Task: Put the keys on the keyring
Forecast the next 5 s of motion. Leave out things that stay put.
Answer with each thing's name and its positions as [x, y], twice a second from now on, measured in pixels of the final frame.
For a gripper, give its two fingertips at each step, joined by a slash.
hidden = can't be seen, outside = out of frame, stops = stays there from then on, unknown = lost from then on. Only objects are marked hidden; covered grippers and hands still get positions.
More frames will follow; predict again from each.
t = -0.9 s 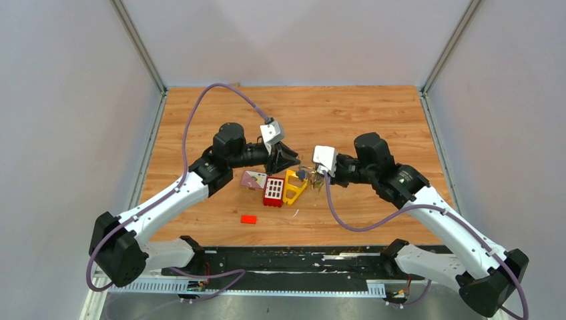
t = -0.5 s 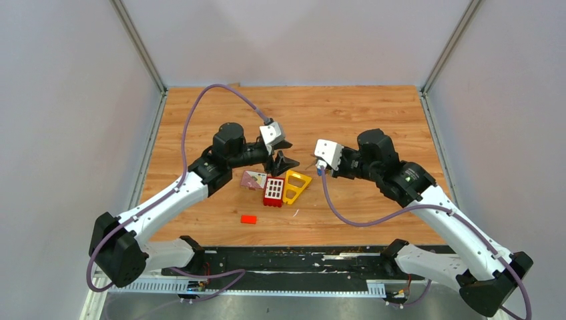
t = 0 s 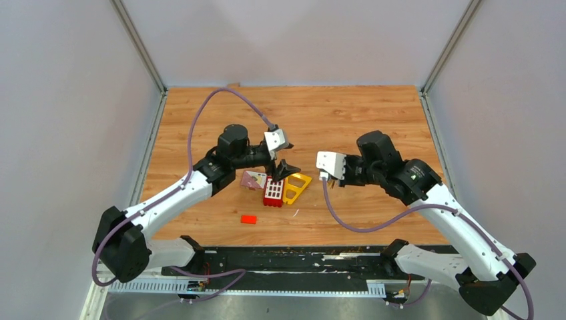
metal keyring with tagged keys: [334, 178] [343, 179] hidden [370, 164] [380, 158] [357, 179] [353, 183] [352, 181] [350, 177] stops
robot's left gripper: [293, 147]/[300, 168] [298, 155]/[301, 179] [300, 164]/[299, 189] [292, 163]/[291, 190] [286, 161]/[287, 189] [279, 160]/[283, 187] [273, 160]/[277, 187] [270, 159]/[275, 186] [250, 135]/[269, 155] [212, 122]/[238, 133] [207, 131]/[233, 140]
robot's right gripper: [340, 170]/[340, 169] [345, 172]/[345, 170] [343, 169]/[343, 167] [363, 153]/[364, 152] [375, 144]/[376, 143] [347, 173]/[348, 170] [331, 190]/[333, 184] [320, 186]/[330, 163] [338, 149]/[360, 130] [351, 137]/[380, 125] [363, 134]/[395, 127]

